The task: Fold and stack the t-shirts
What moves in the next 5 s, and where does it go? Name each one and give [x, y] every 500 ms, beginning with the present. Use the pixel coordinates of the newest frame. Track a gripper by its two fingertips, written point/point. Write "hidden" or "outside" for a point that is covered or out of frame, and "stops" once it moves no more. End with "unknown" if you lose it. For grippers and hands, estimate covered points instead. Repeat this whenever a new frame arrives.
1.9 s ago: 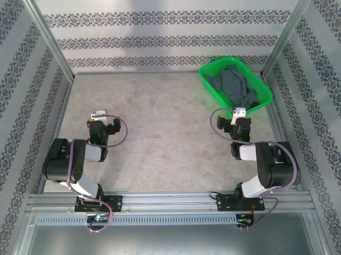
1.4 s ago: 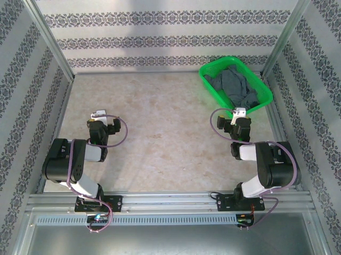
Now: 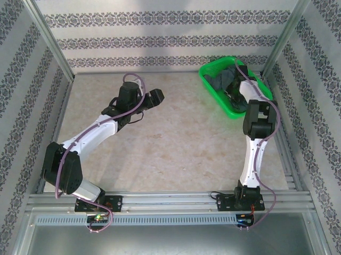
dark grey t-shirt: [234, 87] [235, 83] [213, 66] [172, 107] [155, 123] [155, 117] [157, 102] [157, 90] [153, 113] [153, 114] [153, 116]
robot's left gripper: [153, 98]/[163, 94] [147, 100]/[155, 97] [133, 104]/[142, 100] [113, 113]/[125, 107] [137, 151]/[148, 140] [141, 138]/[141, 137] [115, 106]/[115, 106] [102, 73]/[102, 73] [96, 77]/[96, 77] [100, 90]/[100, 89] [121, 131]/[128, 121]
robot's right gripper: [228, 94]/[233, 98] [242, 65]/[242, 65] [209, 14]/[209, 15] [140, 95]/[152, 95] [186, 121]/[195, 126] [183, 122]/[183, 123] [195, 89]/[196, 89] [207, 65]/[207, 65] [207, 80]/[207, 80] [201, 93]/[201, 93] [200, 95]/[201, 95]

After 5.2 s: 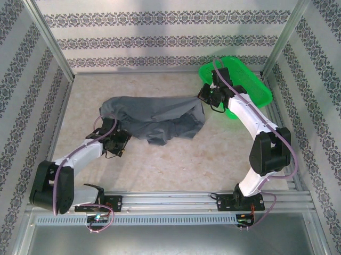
dark grey t-shirt: [153, 117] [153, 116] [156, 108] [153, 104] [146, 116] [148, 121] [150, 125] [150, 126] [150, 126] [152, 127] [154, 130]
robot's left gripper: [125, 148]/[130, 137] [134, 133]/[135, 127] [126, 95]/[126, 95] [88, 74]/[88, 73] [95, 122]/[95, 122] [88, 123]/[88, 123] [89, 123]/[89, 123] [89, 123]/[89, 122] [88, 119]/[88, 119] [83, 106]/[83, 106] [84, 104]/[84, 104]
robot's right gripper: [200, 95]/[200, 95] [199, 97]/[200, 97] [204, 83]/[205, 83] [199, 73]/[199, 73] [189, 143]/[197, 145] [199, 143]/[205, 147] [201, 156]/[203, 164] [197, 154]/[198, 161] [196, 156]/[196, 163] [192, 159]/[193, 169] [185, 144]/[188, 151]

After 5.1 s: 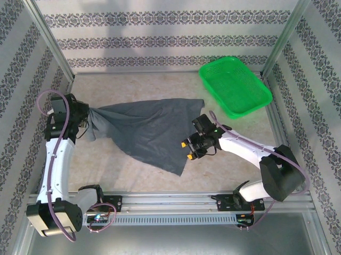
dark grey t-shirt: [155, 130] [155, 131] [154, 131] [154, 126] [160, 114] [167, 113] [163, 121] [160, 129] [154, 124] [147, 111] [141, 103]
green plastic basket: [235, 87] [235, 87] [235, 87] [235, 87] [239, 87] [245, 87] stops
robot's left gripper: [85, 107]/[85, 106] [92, 120]/[92, 120] [93, 123]/[93, 123] [100, 124]/[100, 124] [127, 126]/[127, 126] [133, 119]/[133, 119] [101, 100]/[101, 100] [77, 87]/[77, 87] [98, 87]/[98, 87] [59, 34]/[59, 34] [94, 137]/[99, 126]
robot's right gripper: [182, 147]/[187, 155] [173, 168]/[179, 176] [172, 169]/[178, 176] [185, 142]/[185, 142] [205, 99]/[205, 99] [221, 97]/[221, 97] [219, 79]/[220, 79] [228, 76]/[228, 76] [193, 68]/[193, 68] [218, 22]/[218, 22] [202, 123]/[208, 128]

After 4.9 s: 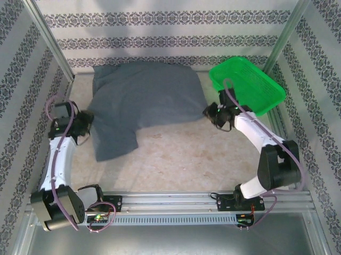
dark grey t-shirt: [141, 101] [140, 110] [139, 116] [139, 116] [142, 117] [151, 121] [158, 123] [158, 118] [158, 112] stops
robot's left gripper: [89, 122]/[92, 115] [99, 154]/[104, 145] [102, 180]/[107, 171] [108, 180]/[109, 180] [111, 169]/[111, 169] [115, 175]/[115, 175] [114, 155]/[114, 155] [112, 124]/[113, 124] [107, 109]/[107, 109] [110, 103]/[110, 103] [113, 100]/[113, 100]
robot's right gripper: [204, 113]/[207, 116] [204, 124]/[211, 129] [202, 138]/[209, 143] [201, 140]/[207, 144] [205, 138]/[206, 138] [221, 155]/[221, 155] [220, 154]/[221, 154] [218, 143]/[219, 143] [219, 133]/[219, 133] [216, 124]/[216, 124] [216, 122]/[216, 122]

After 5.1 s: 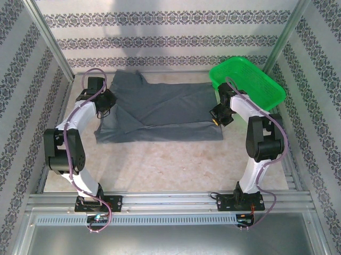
dark grey t-shirt: [158, 110] [158, 110] [158, 110] [158, 110] [158, 110] [157, 103] [155, 99] [157, 121] [157, 127] [156, 133] [155, 136]
robot's left gripper: [113, 101]/[113, 101] [103, 107]/[112, 98] [101, 147]/[106, 137] [102, 144]/[105, 138] [103, 144]/[104, 140] [102, 128]/[102, 128] [94, 113]/[94, 112] [98, 157]/[98, 157] [96, 162]/[96, 162] [94, 169]/[94, 169] [89, 175]/[90, 169]
robot's right gripper: [215, 121]/[216, 122] [213, 109]/[222, 117] [213, 132]/[222, 139] [212, 133]/[219, 138] [215, 135]/[222, 140] [215, 123]/[215, 123] [220, 113]/[220, 113] [222, 148]/[222, 148] [224, 153]/[225, 154] [223, 164]/[224, 164] [220, 160]/[225, 163]

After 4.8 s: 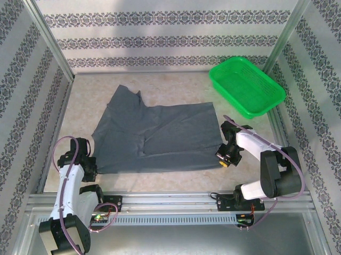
robot's left gripper: [92, 172]/[92, 171] [85, 149]/[88, 138] [108, 93]/[112, 88] [113, 87]/[121, 81] [117, 92]/[122, 89] [104, 98]/[104, 98] [101, 94]/[101, 94] [109, 90]/[109, 90] [115, 95]/[115, 95] [107, 95]/[107, 95] [100, 113]/[100, 113]
robot's right gripper: [222, 163]/[223, 164] [211, 131]/[218, 135] [195, 104]/[202, 106] [194, 104]/[200, 106] [197, 106]/[203, 108] [198, 100]/[205, 102] [195, 96]/[202, 99] [196, 98]/[202, 100] [200, 98]/[200, 98] [199, 95]/[199, 95] [204, 104]/[204, 104]

